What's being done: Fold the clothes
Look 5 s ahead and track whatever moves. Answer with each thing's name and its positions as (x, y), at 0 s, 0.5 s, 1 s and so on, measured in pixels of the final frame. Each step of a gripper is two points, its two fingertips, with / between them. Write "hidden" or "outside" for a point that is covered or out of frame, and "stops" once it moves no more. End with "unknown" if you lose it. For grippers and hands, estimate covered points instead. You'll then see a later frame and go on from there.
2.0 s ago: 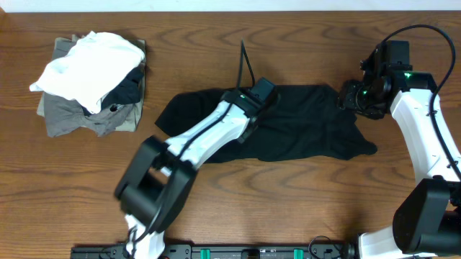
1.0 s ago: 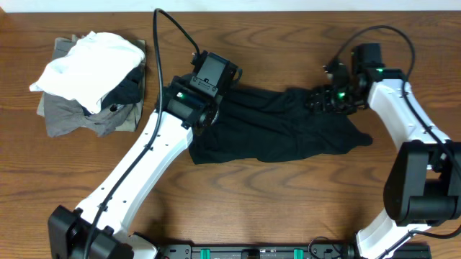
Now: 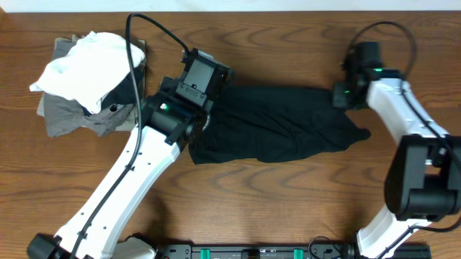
black T-shirt: (265, 122) (263, 122) (262, 122) (262, 122) (262, 122) (269, 119) (287, 126) (306, 136) (315, 113) (308, 131) (318, 151)
robot's left gripper: (178, 87)/(179, 88) (175, 86)/(176, 86) (175, 86)/(176, 86) (175, 86)/(176, 86) (175, 85)/(176, 85) (180, 83)/(181, 84) (192, 75)/(193, 76) (165, 87)/(166, 88) (219, 57)/(220, 57) (196, 93)/(197, 94) (172, 88)/(174, 89)
robot's right gripper: (341, 100)/(343, 100) (327, 103)/(332, 103) (298, 119)/(304, 119) (299, 125)/(307, 124) (307, 123)/(307, 123) (391, 84)/(391, 84) (450, 75)/(450, 75) outside outside outside outside

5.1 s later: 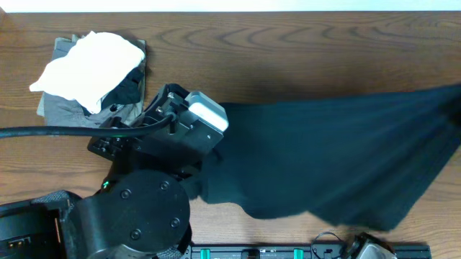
black T-shirt: (321, 155) (318, 156) (315, 158) (313, 155) (311, 133) (310, 112) (292, 50) (292, 140) (284, 128) (252, 121) (252, 121)
robot's left gripper: (173, 89)/(174, 89) (196, 86)/(198, 87) (208, 100)/(209, 101) (164, 111)/(165, 112) (147, 118)/(149, 119) outside (157, 23)/(158, 23) (153, 77)/(154, 77) (178, 18)/(179, 18) (167, 12)/(201, 24) (124, 16)/(172, 26)
robot's right gripper: outside outside outside outside outside outside outside outside (434, 52)/(435, 53) (377, 49)/(396, 58) (319, 52)/(336, 54)

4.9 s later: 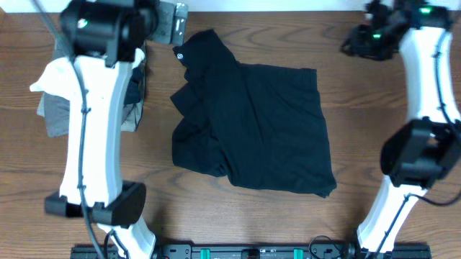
black T-shirt: (252, 121) (252, 121) (256, 118) (271, 111) (300, 100) (300, 101) (300, 101) (310, 104) (328, 111) (328, 111) (325, 112)
robot's left gripper: (130, 10)/(176, 20) (114, 33)/(164, 42) (114, 37)/(164, 46) (114, 40)/(164, 49) (116, 48)/(165, 57) (145, 65)/(186, 73) (151, 67)/(190, 75) (152, 63)/(191, 71) (152, 64)/(191, 72) (161, 71)/(199, 78) (221, 103)/(249, 101)
robot's right gripper: (338, 49)/(354, 52) (304, 69)/(318, 70) (305, 77)/(305, 77) (377, 43)/(377, 43) (399, 46)/(418, 54) (382, 88)/(401, 97) (377, 117)/(394, 125) (407, 137)/(407, 137) (435, 127)/(450, 136) (419, 78)/(436, 88) (380, 75)/(400, 81)

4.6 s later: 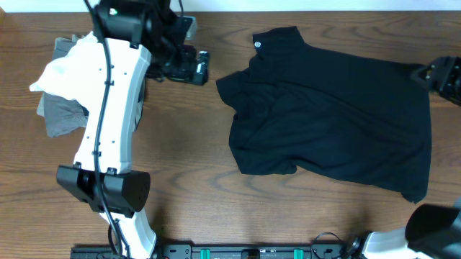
black T-shirt: (328, 111) (324, 112) (320, 114) stops
robot's left gripper: (173, 72)/(209, 78) (230, 111)/(255, 107) (227, 121)/(228, 121) (190, 133)/(210, 130) (182, 92)/(202, 89) (203, 74)/(220, 77) (212, 81)/(221, 83) (214, 58)/(215, 58) (203, 70)/(212, 69) (183, 67)/(196, 66) (191, 113)/(207, 115)
robot's right gripper: (411, 74)/(429, 83) (379, 73)/(400, 79) (380, 73)/(401, 79) (386, 73)/(409, 80) (386, 78)/(409, 86) (373, 103)/(393, 110) (373, 101)/(391, 108) (375, 90)/(394, 98) (372, 102)/(397, 116) (401, 134)/(424, 153) (388, 143)/(402, 162)

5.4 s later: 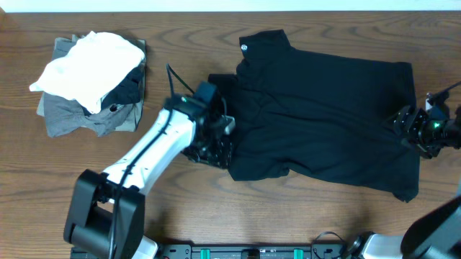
black T-shirt: (317, 115) (317, 115) (312, 121) (306, 127) (305, 128) (304, 129) (304, 127) (304, 125) (303, 125) (298, 132) (297, 132)
robot's left gripper: (215, 161)/(232, 166) (225, 174)/(240, 182) (232, 166)/(240, 171) (212, 185)/(213, 185) (203, 180)/(205, 181) (202, 180)/(203, 180) (202, 179)/(202, 179) (199, 178)/(208, 182) (211, 187)/(225, 192) (217, 207)/(218, 207) (200, 155)/(211, 158)
robot's right gripper: (382, 123)/(400, 140) (375, 121)/(395, 137) (374, 122)/(394, 138) (379, 130)/(401, 147) (385, 175)/(387, 176) (395, 177)/(395, 177) (402, 154)/(404, 158) (399, 148)/(413, 165) (393, 150)/(407, 166) stops

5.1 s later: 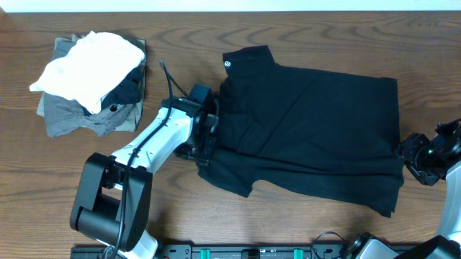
robot's left gripper: (195, 161)/(209, 165) (211, 174)/(226, 179) (216, 179)/(231, 187) (220, 192)/(221, 192) (221, 184)/(221, 184) (220, 185)/(221, 185) (221, 184)/(221, 184) (215, 199)/(216, 199) (223, 222)/(224, 223) (229, 218)/(230, 218) (226, 153)/(226, 153)
robot's right gripper: (393, 147)/(407, 164) (393, 146)/(408, 163) (393, 147)/(408, 163) (393, 147)/(408, 164) (389, 163)/(408, 185) (383, 198)/(394, 218) (379, 210)/(380, 212) (409, 178)/(409, 178) (416, 172)/(416, 172) (421, 174)/(421, 174) (420, 144)/(420, 144)

